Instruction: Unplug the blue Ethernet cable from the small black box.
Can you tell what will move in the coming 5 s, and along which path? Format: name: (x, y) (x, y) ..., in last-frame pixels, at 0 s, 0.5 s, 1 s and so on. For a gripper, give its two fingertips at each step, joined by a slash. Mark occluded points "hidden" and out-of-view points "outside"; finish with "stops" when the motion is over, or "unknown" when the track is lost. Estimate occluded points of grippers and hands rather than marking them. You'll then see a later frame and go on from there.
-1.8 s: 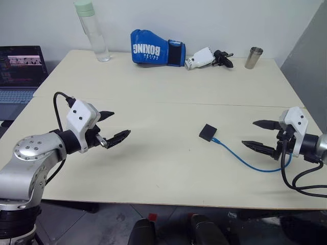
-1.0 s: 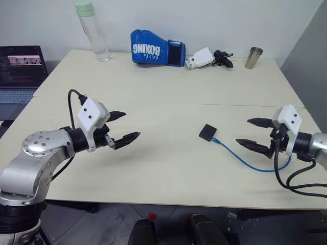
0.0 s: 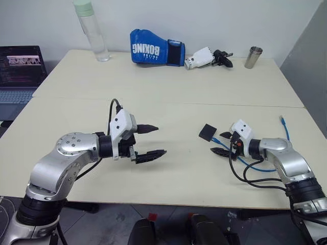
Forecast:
small black box: (207, 133) (194, 128) (181, 124) (169, 119) (167, 119) (165, 119) (166, 123) (169, 132) stops
blue Ethernet cable: (261, 155) (251, 149) (241, 142) (232, 136) (231, 136) (229, 136) (228, 138) (227, 141) stops
left gripper: (158, 129)/(167, 151) (158, 127)/(166, 145) (158, 126)/(165, 139) (157, 122)/(165, 130) (162, 122)/(167, 127) (164, 122)/(167, 126) (164, 125)/(166, 130) (166, 132)/(165, 138) stops
right gripper: (219, 135)/(210, 149) (205, 130)/(200, 141) (192, 125)/(190, 133) (179, 120)/(180, 125) (178, 120)/(179, 125) (177, 118)/(178, 128) (178, 119)/(178, 133) (180, 127)/(178, 138) (178, 130)/(176, 142) (175, 133)/(173, 145) (175, 135)/(173, 142)

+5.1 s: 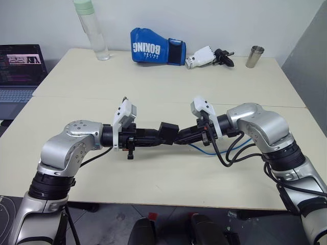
small black box: (168, 134) (169, 135) (150, 125) (153, 125) (135, 111) (129, 113) (129, 119) (130, 121) (129, 119) stops
blue Ethernet cable: (226, 143) (227, 143) (238, 140) (245, 134) stops
left gripper: (166, 134)/(165, 140) (167, 135)/(166, 141) (148, 127)/(149, 133) (151, 126)/(152, 132) (134, 112)/(138, 116) (127, 115)/(133, 118) (125, 118)/(133, 121) (122, 118)/(135, 123) (122, 118)/(133, 122) stops
right gripper: (175, 135)/(174, 142) (177, 137)/(176, 143) (198, 130)/(197, 133) (210, 108)/(207, 113) (183, 107)/(175, 122) (171, 110)/(161, 127) (167, 115)/(158, 132) (166, 115)/(157, 133) stops

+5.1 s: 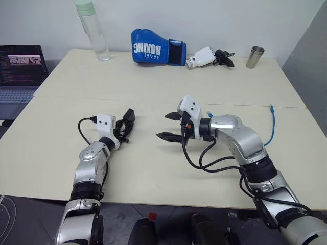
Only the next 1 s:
left gripper: (125, 119)/(132, 122) (121, 121)/(132, 125) (90, 115)/(102, 124)
right gripper: (165, 116)/(156, 135) (165, 116)/(156, 135) (197, 114)/(190, 134)

